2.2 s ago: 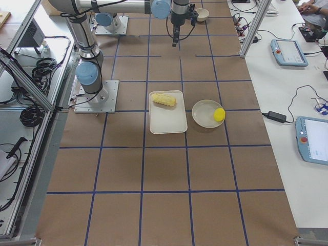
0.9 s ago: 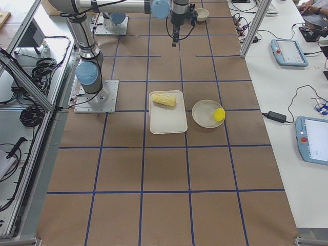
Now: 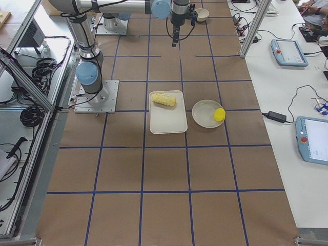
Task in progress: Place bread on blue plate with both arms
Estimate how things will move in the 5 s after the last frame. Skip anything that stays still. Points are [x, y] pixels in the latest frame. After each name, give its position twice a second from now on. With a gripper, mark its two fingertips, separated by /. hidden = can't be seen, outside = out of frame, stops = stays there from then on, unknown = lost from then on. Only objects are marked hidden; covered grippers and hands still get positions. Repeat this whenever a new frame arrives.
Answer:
blue plate: hidden hidden hidden hidden hidden hidden hidden hidden hidden [182, 28] [181, 35]
right gripper: outside outside outside outside outside outside outside outside outside [183, 18]/[183, 17] [182, 26]/[182, 24]

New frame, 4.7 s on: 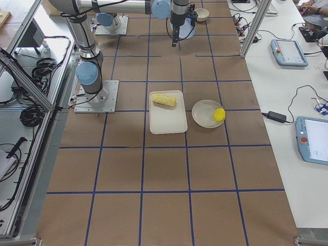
yellow bread: [164, 99] [164, 99] [164, 99] [164, 99] [164, 99] [164, 99] [164, 99] [165, 98] [168, 90] [171, 82] [174, 71]
blue plate: [182, 28] [180, 41] [178, 54] stops
left gripper: [174, 47]/[174, 44] [173, 47]/[174, 44] [173, 47]/[174, 44] [173, 50]/[173, 47] [167, 67]/[168, 63] [161, 83]/[162, 80] [158, 96]/[159, 93] [159, 99]/[160, 95] [163, 91]/[164, 87] [167, 84]/[168, 80] [171, 73]/[172, 70]
right gripper: [183, 18]/[183, 17] [181, 32]/[181, 30] [180, 43]/[180, 41] [181, 32]/[181, 29] outside outside outside outside outside outside outside

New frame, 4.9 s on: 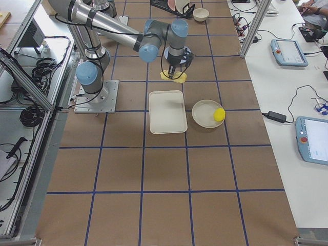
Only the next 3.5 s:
yellow bread: [173, 76] [176, 57] [176, 46] [174, 48] [173, 50] stops
left gripper: [170, 78]/[171, 75] [174, 59]/[174, 56] [175, 48]/[175, 45] [173, 49]/[173, 46] [177, 49]/[177, 46] [180, 46]/[180, 43] [176, 47]/[176, 44] [171, 48]/[172, 45]

